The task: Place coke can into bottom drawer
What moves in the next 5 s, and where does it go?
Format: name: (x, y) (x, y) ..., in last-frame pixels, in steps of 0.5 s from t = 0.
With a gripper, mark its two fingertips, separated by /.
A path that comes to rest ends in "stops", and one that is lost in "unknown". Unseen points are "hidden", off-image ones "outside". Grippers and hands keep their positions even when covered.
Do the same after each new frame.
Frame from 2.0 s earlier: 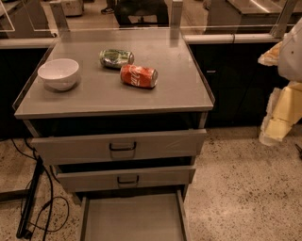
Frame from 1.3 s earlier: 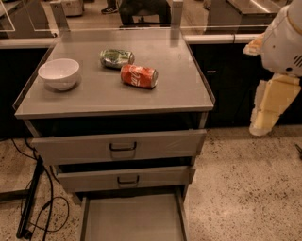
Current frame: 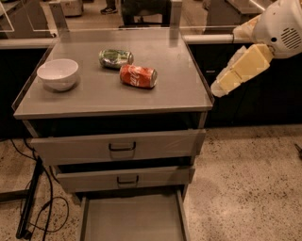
red coke can: (139, 76) (139, 76) (139, 76) (139, 76) (139, 76) (139, 76) (139, 76) (139, 76) (139, 76) (132, 77) (129, 78)
robot gripper with yellow fingers: (216, 90)/(235, 32) (208, 85)/(231, 27) (188, 63)/(216, 8) (176, 41)/(204, 2) (166, 49)/(195, 7) (150, 66)/(179, 28) (134, 82)/(163, 48) (127, 88)/(156, 55) (123, 96)/(149, 64) (125, 92)/(140, 67) (128, 88)/(135, 71)

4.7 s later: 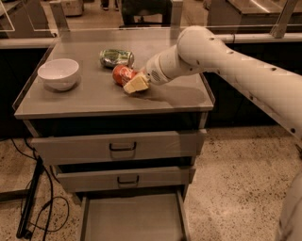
red coke can: (130, 78) (129, 78) (129, 78) (131, 77) (139, 75) (149, 80) (157, 99) (161, 123) (157, 147) (154, 171) (153, 184)
robot gripper with yellow fingers: (126, 89)/(135, 70) (128, 88)/(135, 72) (129, 87)/(135, 72) (132, 86)/(138, 71) (138, 85)/(145, 70) (149, 92)/(157, 75) (155, 112)/(167, 93) (158, 136)/(171, 117) (156, 160)/(168, 141) (153, 184)/(164, 164) (153, 197)/(163, 178)

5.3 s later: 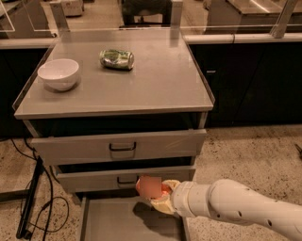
red coke can: (153, 189) (146, 199) (134, 214) (135, 215) (138, 212) (140, 212) (143, 211) (141, 208) (139, 210) (138, 212) (137, 213)
robot gripper with yellow fingers: (153, 202)/(163, 183) (145, 211)/(154, 193) (134, 224)/(143, 208) (135, 225)/(143, 209) (138, 222)/(146, 207) (139, 221)/(148, 207) (142, 221)/(151, 207) (140, 218)/(149, 204) (138, 219)/(147, 206) (137, 221)/(146, 207) (136, 222)/(146, 208)

